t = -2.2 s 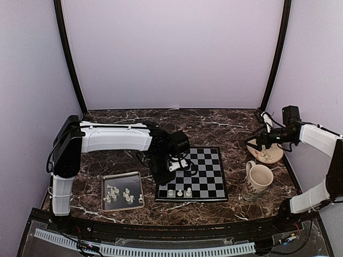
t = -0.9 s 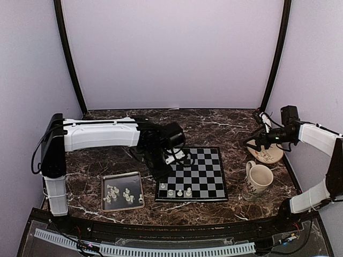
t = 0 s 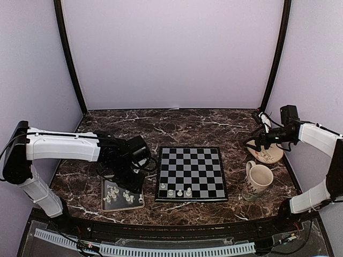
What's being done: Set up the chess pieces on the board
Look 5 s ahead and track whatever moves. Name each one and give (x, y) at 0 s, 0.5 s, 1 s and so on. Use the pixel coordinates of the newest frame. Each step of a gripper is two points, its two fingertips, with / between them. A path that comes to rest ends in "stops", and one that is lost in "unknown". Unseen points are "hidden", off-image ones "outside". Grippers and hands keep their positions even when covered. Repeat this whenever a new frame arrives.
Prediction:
robot's left gripper: (135, 190)/(141, 192) (138, 196)/(144, 198) (139, 198)/(143, 199) (138, 196)/(142, 197) (138, 197)/(143, 199) (138, 197)/(143, 199) (136, 198)/(140, 199) (134, 200)/(140, 202) (134, 201)/(137, 202) (139, 178)/(142, 181) (165, 159)/(168, 162)
robot's right gripper: (243, 143)/(251, 135) (243, 144)/(250, 135) (243, 144)/(250, 135) (243, 144)/(250, 135) (243, 144)/(250, 136) (242, 145)/(249, 136) (241, 145)/(248, 137) (241, 145)/(248, 137) (241, 146)/(248, 137) (237, 120)/(242, 113) (196, 133)/(198, 128)

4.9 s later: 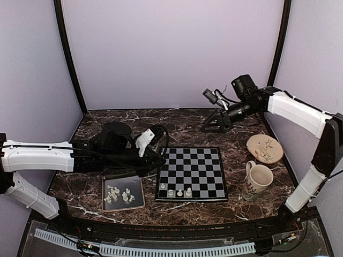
white chess rook: hidden hidden hidden hidden hidden (213, 185) (216, 189) (219, 192) (219, 192) hidden hidden
white chess pawn: (131, 198) (132, 201) (133, 204) stops
robot's left gripper: (162, 159)/(165, 162) (170, 157)/(173, 160) (171, 159)/(173, 162) (172, 160)/(174, 163) (163, 157)/(169, 164) (150, 150)/(157, 155) (144, 145)/(152, 149) (144, 146)/(152, 149) (144, 146)/(152, 149) stops
robot's right gripper: (201, 130)/(203, 125) (176, 147)/(177, 143) (171, 156)/(171, 153) (169, 158)/(170, 157) (174, 155)/(174, 154) (204, 169)/(204, 167) (214, 190)/(214, 187) (217, 192)/(217, 189) (218, 191)/(217, 189) (218, 195)/(217, 190) (219, 195)/(219, 191)

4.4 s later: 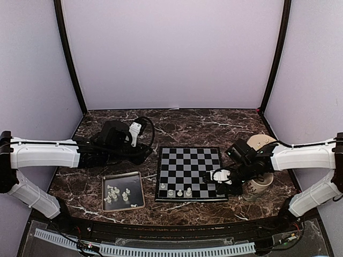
tall white chess piece: (125, 197) (125, 197) (125, 197) (125, 197) (125, 197) (125, 197) (125, 197) (125, 197) (131, 190) (166, 168) (197, 178)
robot's left gripper: (144, 147)/(152, 150) (145, 148)/(152, 152) (146, 150)/(153, 153) (146, 151)/(154, 154) (142, 156)/(150, 159) (125, 175)/(132, 177) (121, 190)/(129, 193) (121, 195)/(125, 197) (128, 189)/(130, 191) (161, 166)/(163, 168) (195, 176)/(196, 179)
robot's right gripper: (217, 194)/(217, 190) (219, 195)/(218, 191) (220, 194)/(219, 191) (220, 194)/(220, 190) (216, 187)/(216, 177) (223, 164)/(225, 157) (227, 160)/(230, 152) (227, 160)/(230, 153) (227, 161)/(230, 153) (228, 160)/(230, 153) (232, 153)/(236, 147)

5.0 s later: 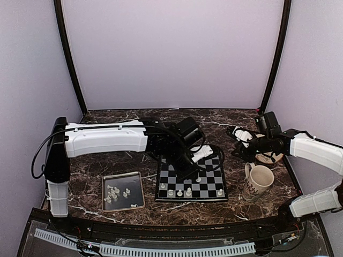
tall white chess piece: (198, 178) hidden hidden hidden (196, 192) stops
robot's left gripper: (195, 176)/(196, 179) (196, 187)/(197, 190) (194, 190)/(195, 193) (194, 189)/(195, 194) (197, 186)/(198, 191) (188, 184)/(191, 194) (188, 188)/(190, 197) (189, 190)/(190, 199) (189, 192)/(190, 199) (187, 183)/(189, 193) (135, 151)/(150, 169)

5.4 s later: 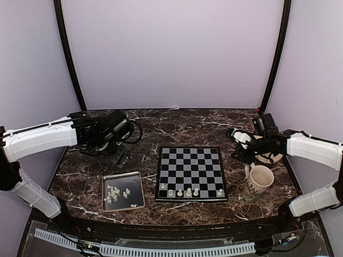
white chess bishop: (116, 190) (116, 190) (116, 190) (118, 191) (121, 188) (143, 165) (207, 176) hidden hidden hidden hidden
robot's left gripper: (106, 145)/(126, 158) (104, 154)/(113, 157) (107, 183)/(113, 184) (115, 190)/(120, 191) (120, 187)/(122, 187) (141, 163)/(143, 164) (205, 173)/(206, 175) (205, 188)/(205, 190) (203, 191)/(204, 193) (203, 190)/(204, 193) (204, 189)/(205, 195)

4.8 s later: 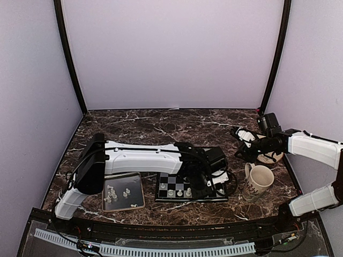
white chess knight: (114, 196) (114, 196) (114, 196) (114, 196) (114, 196) (117, 195) (134, 186) (166, 172) (180, 173) stops
robot's left gripper: (203, 190)/(205, 195) (206, 182)/(209, 190) (145, 163)/(151, 168) (109, 184)/(115, 187) (111, 191)/(117, 193) (114, 195)/(116, 196) (127, 187)/(128, 188) (166, 168)/(167, 169) (179, 171)/(180, 172) (180, 164)/(184, 168) (152, 132)/(161, 137)
robot's right gripper: (235, 155)/(240, 149) (235, 155)/(240, 149) (235, 155)/(239, 149) (235, 156)/(239, 149) (235, 156)/(239, 149) (235, 156)/(239, 149) (235, 156)/(239, 149) (235, 156)/(239, 149) (235, 156)/(239, 149) (233, 154)/(237, 146) (207, 155)/(209, 147)

